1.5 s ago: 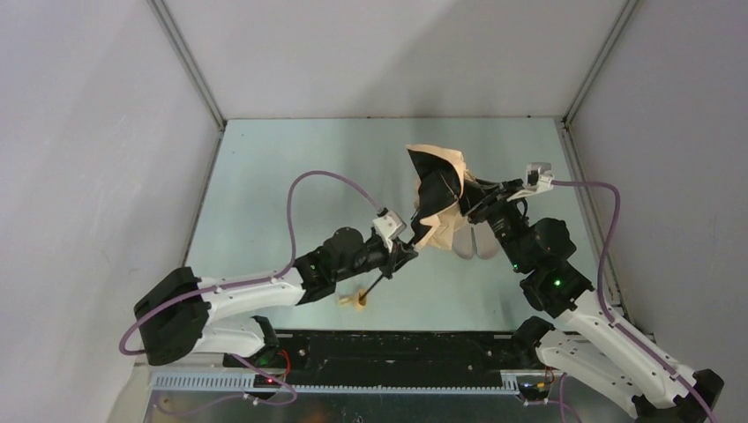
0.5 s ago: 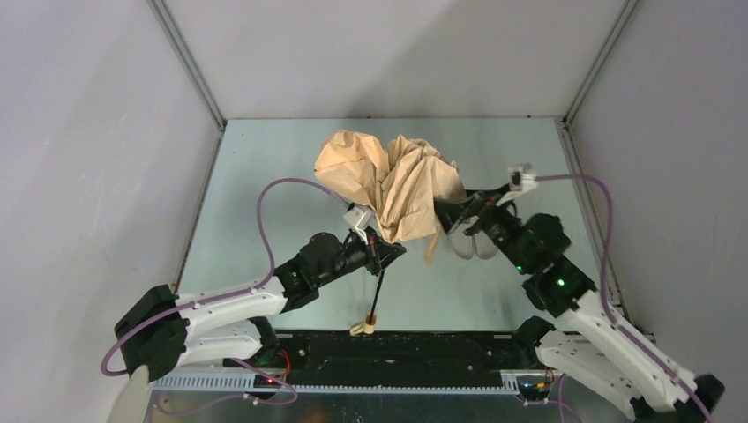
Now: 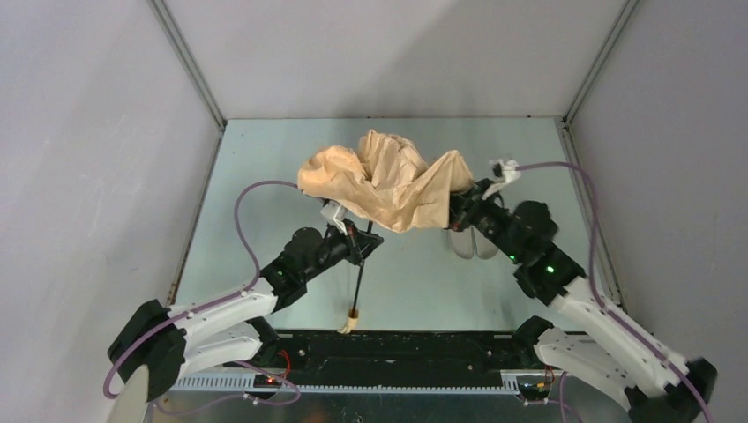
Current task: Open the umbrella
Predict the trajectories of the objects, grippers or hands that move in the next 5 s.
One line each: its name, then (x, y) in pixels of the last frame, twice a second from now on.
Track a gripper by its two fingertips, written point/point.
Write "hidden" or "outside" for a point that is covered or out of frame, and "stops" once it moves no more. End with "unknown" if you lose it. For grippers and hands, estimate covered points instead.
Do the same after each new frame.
beige umbrella: (385, 193) (377, 193) (369, 193) (375, 190) (400, 181) (385, 175) (380, 165) (375, 155) (371, 151) stops
left gripper: (380, 236)/(383, 242) (382, 239)/(385, 244) (384, 241)/(387, 247) (381, 236)/(384, 242) (374, 227)/(377, 233) (378, 226)/(381, 231) (378, 218)/(382, 224) (378, 211)/(382, 216) (369, 208)/(373, 214) stops
right gripper: (453, 190)/(448, 197) (435, 186)/(420, 199) (416, 182)/(393, 200) (429, 176)/(417, 185) (510, 170)/(501, 178) (507, 199)/(471, 205) (455, 196)/(422, 206) (405, 190)/(375, 204) (402, 180)/(384, 191) (435, 191)/(413, 195) (418, 191)/(396, 198)

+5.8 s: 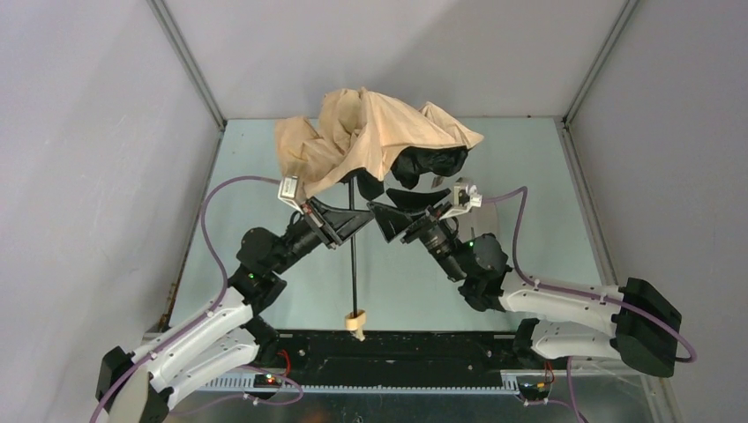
beige umbrella: (370, 155) (379, 159) (384, 161) (383, 160) (382, 155) (388, 142) (382, 143) (387, 134) (391, 141) (397, 164) (408, 182)
left gripper: (370, 210)/(374, 216) (379, 216)/(382, 222) (384, 219)/(388, 225) (382, 216)/(386, 222) (382, 210)/(387, 215) (379, 201)/(384, 207) (380, 199)/(384, 204) (380, 193)/(385, 198) (381, 199)/(386, 204) (382, 212)/(387, 217) (374, 222)/(379, 228)
right gripper: (388, 189)/(368, 202) (381, 183)/(363, 191) (376, 182)/(362, 186) (378, 179)/(363, 185) (373, 175)/(358, 181) (369, 168)/(355, 174) (371, 153)/(358, 159) (372, 135)/(360, 141) (382, 145)/(370, 151) (413, 186)/(398, 195) (433, 216)/(416, 227)

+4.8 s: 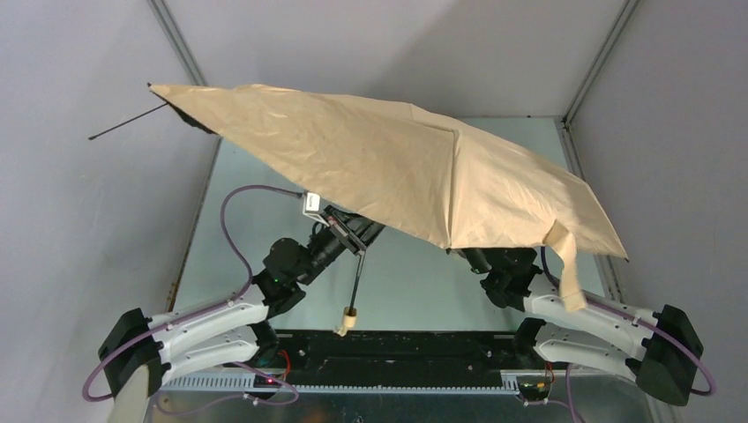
beige umbrella: (403, 175) (414, 188) (418, 195) (461, 194) (507, 189) (512, 177) (516, 167) (515, 167) (517, 169) (517, 174) (496, 177)
left gripper: (381, 217)/(387, 223) (366, 227)/(372, 232) (365, 236)/(371, 242) (332, 216)/(352, 227) (293, 191)/(328, 209) (283, 183)/(320, 213) (276, 178)/(313, 219) (283, 185)/(311, 223) (292, 181)/(295, 194) (278, 191)/(283, 203) (273, 195)/(279, 204)
right gripper: (435, 209)/(417, 220) (431, 223)/(414, 234) (402, 212)/(387, 221) (435, 210)/(424, 219) (472, 206)/(465, 215) (475, 206)/(470, 216) (478, 207)/(473, 216) (477, 207)/(473, 216) (481, 209)/(476, 219) (490, 216)/(486, 226) (474, 218)/(468, 227)

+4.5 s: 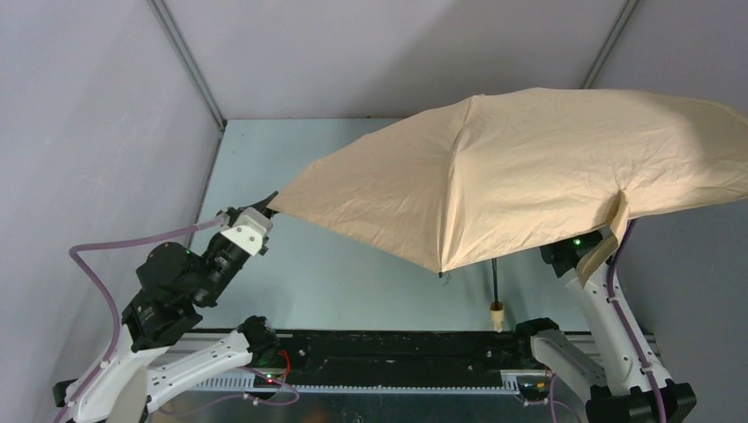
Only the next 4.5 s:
beige umbrella: (518, 174) (496, 178) (474, 181) (452, 185) (419, 182) stops
left gripper: (278, 192)/(283, 203) (273, 195)/(279, 204) (268, 199)/(274, 206) (263, 203)/(270, 207) (249, 210)/(278, 226) (239, 215)/(279, 230) (218, 216)/(273, 222) (200, 216)/(274, 217) (230, 205)/(255, 205) (204, 212)/(242, 205)
right gripper: (491, 216)/(486, 226) (473, 218)/(468, 227) (455, 220)/(449, 229) (438, 222)/(431, 230) (416, 206)/(408, 213) (421, 208)/(408, 217) (451, 210)/(427, 221) (485, 212)/(460, 222) (525, 213)/(505, 227) (538, 222)/(511, 239)

